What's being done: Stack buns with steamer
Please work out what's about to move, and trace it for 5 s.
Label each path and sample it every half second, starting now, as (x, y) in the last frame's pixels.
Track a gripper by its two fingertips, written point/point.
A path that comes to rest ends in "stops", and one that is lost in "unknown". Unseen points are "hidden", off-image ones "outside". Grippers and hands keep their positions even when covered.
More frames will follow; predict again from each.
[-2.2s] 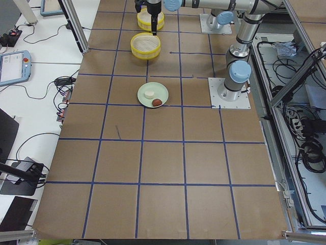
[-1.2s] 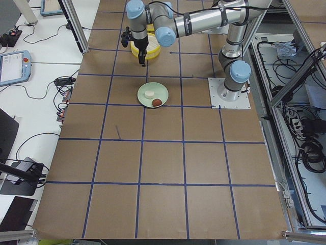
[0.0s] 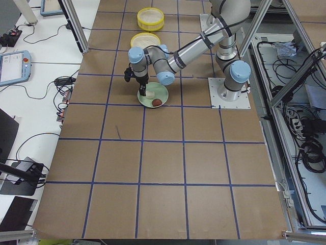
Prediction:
white bun: (149, 94) (149, 94) (146, 77) (140, 49) (143, 45) (147, 41) (146, 44) (146, 45) (146, 45) (146, 45) hidden
robot's left gripper: (148, 97)/(149, 86) (148, 97)/(150, 89) (143, 84)/(143, 83) (138, 51)/(138, 50) (145, 40)/(145, 39) (147, 42)/(146, 38) (146, 43)/(145, 34) (144, 41)/(143, 31) (137, 48)/(137, 39) (135, 52)/(136, 42) (136, 67)/(138, 56)
robot's right gripper: outside outside outside outside outside outside outside (153, 5)/outside (152, 10)/(152, 5) (154, 14)/(154, 11) (154, 13)/(154, 13)

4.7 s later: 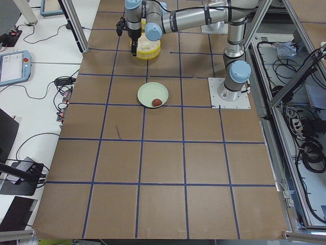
brown bun: (157, 102) (157, 102) (157, 102) (157, 102) (157, 102) (157, 102) (157, 102) (150, 88) (146, 76) (143, 66) (142, 62)
yellow steamer tray: (151, 19) (151, 16) (152, 13) (149, 12) (148, 17) (147, 22) (146, 26) (146, 29) (146, 33) (146, 36) (146, 38)
robot's left gripper: (135, 55)/(136, 45) (136, 71)/(139, 61) (142, 89)/(144, 77) (147, 98)/(149, 87) (153, 105)/(155, 94) (155, 105)/(156, 96) (155, 102)/(156, 101) (150, 93)/(150, 92) (142, 69)/(142, 69) (141, 63)/(141, 63) (141, 63)/(141, 63)
robot's right gripper: (154, 14)/(154, 12) (153, 12)/(153, 12) (152, 6)/(152, 5) (150, 5)/(150, 5) (149, 11)/(149, 10) (150, 17)/(150, 16) (150, 18)/(150, 17) (150, 21)/(151, 21) (151, 27)/(151, 26) stops

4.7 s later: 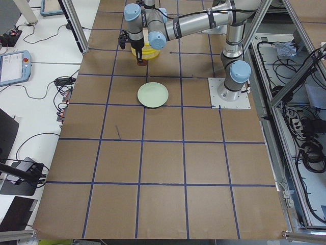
brown bun: (142, 62) (142, 62) (142, 62) (142, 61) (143, 59) (145, 48) (148, 37) (149, 32) (148, 35) stops
robot's left gripper: (141, 63)/(141, 62) (141, 63)/(141, 62) (141, 63)/(141, 62) (141, 62)/(141, 62) (140, 61)/(140, 60) (139, 43)/(139, 43) (147, 30)/(146, 29) (148, 34)/(148, 32) (148, 34)/(147, 25) (146, 37)/(146, 27) (156, 39)/(156, 30)
robot's right gripper: (150, 29)/(150, 29) (149, 28)/(150, 28) (150, 29)/(150, 29) (150, 30)/(150, 29) (149, 30)/(150, 26) (150, 12)/(153, 5) outside stops

